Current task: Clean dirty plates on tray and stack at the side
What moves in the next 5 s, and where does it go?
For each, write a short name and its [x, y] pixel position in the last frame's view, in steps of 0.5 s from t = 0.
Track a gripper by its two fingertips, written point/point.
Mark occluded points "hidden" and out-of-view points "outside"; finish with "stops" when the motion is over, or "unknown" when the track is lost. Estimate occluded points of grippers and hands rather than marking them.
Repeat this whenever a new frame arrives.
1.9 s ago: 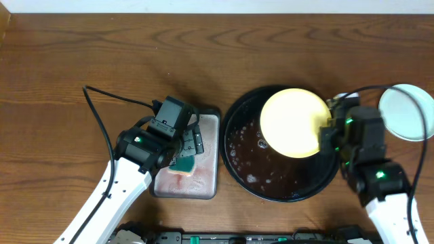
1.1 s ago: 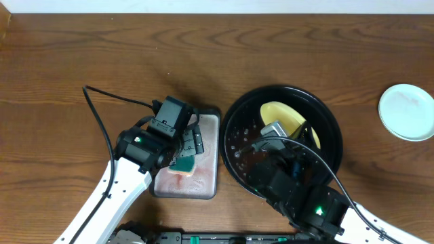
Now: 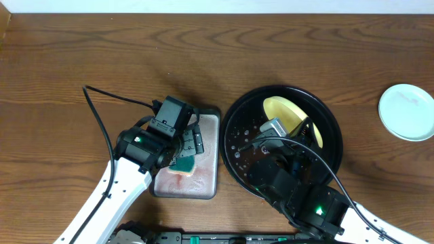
yellow plate: [293, 125] [305, 114] [348, 107] [400, 107] [405, 110] stops
robot's right gripper: [308, 120]/[308, 120] [323, 111]/[323, 111] [379, 116]/[379, 116] [429, 137]/[429, 137] [430, 103]/outside [338, 83]/[366, 87] [293, 130]/[320, 120] [286, 144]/[316, 122] [286, 160]/[317, 140] [287, 155]/[319, 137] [288, 155]/[320, 137]

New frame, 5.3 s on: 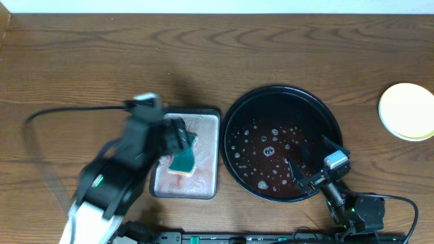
robot's left gripper: [151, 128]/[182, 121] [103, 132]/[133, 124] [112, 134]/[140, 128] [117, 137]/[144, 131] [122, 141]/[148, 135] stops

